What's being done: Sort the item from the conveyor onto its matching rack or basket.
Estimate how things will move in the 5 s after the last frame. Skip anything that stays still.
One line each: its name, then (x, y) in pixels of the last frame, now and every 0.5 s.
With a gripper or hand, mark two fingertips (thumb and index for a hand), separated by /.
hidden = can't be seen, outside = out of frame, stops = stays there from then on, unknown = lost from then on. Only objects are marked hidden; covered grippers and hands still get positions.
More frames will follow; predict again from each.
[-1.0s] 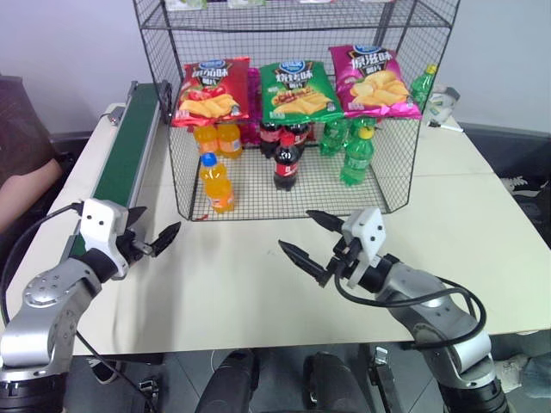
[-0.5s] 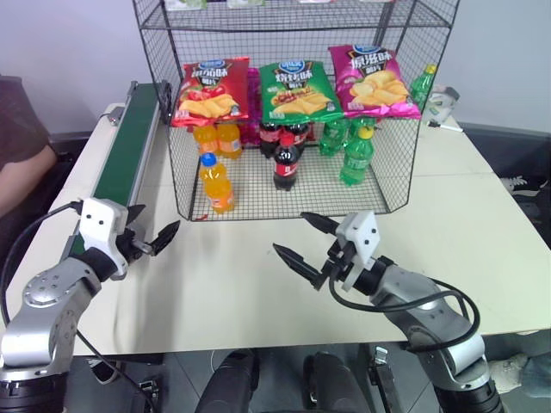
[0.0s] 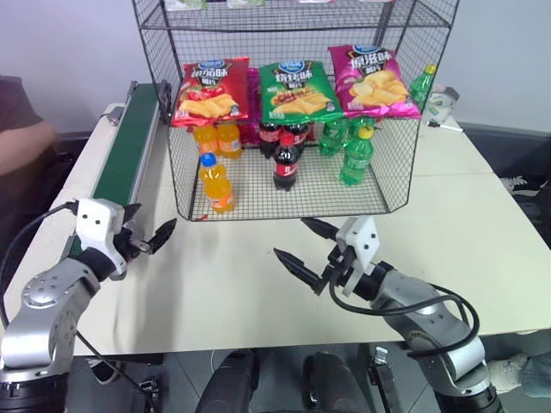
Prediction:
orange soda bottle with blue cap: (217, 183) (217, 183) (160, 148) (103, 114) (102, 73) (137, 75) (131, 86) (123, 104) (114, 123) (106, 141) (94, 165)
left gripper: (141, 204)/(176, 218) (127, 202)/(166, 211) (113, 203)/(157, 207) (99, 205)/(147, 204) (53, 207)/(114, 201) (47, 206)/(108, 202) (59, 205)/(115, 200) (60, 203)/(117, 199) (60, 202)/(116, 197) (60, 200)/(116, 196) (57, 195)/(104, 190)
right gripper: (274, 249)/(300, 219) (275, 256)/(302, 226) (274, 255)/(301, 225) (273, 254)/(299, 223) (270, 251)/(296, 220) (269, 250)/(294, 219) (269, 247)/(295, 218) (266, 244)/(293, 215) (264, 242)/(291, 212) (263, 239)/(289, 209) (261, 237)/(289, 207)
human hand: outside outside outside (59, 57)/(79, 57) (76, 52)/(93, 47) (106, 42)/(138, 35) outside outside outside outside outside

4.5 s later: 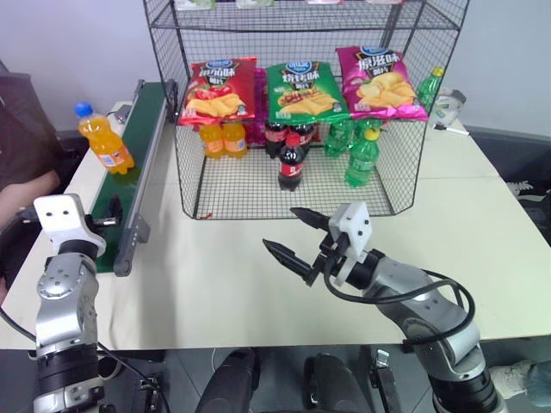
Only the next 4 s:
orange soda bottle with blue cap: (106, 141) (94, 165) (82, 189) (77, 199) (183, 167) (218, 178) (222, 180) stops
left gripper: (60, 200)/(116, 196) (57, 195)/(104, 190) (55, 189)/(93, 185) (53, 187)/(89, 182) (169, 151)/(202, 157) (205, 168)/(230, 169) (200, 164)/(229, 167) (189, 160)/(224, 166) (182, 158)/(220, 166)

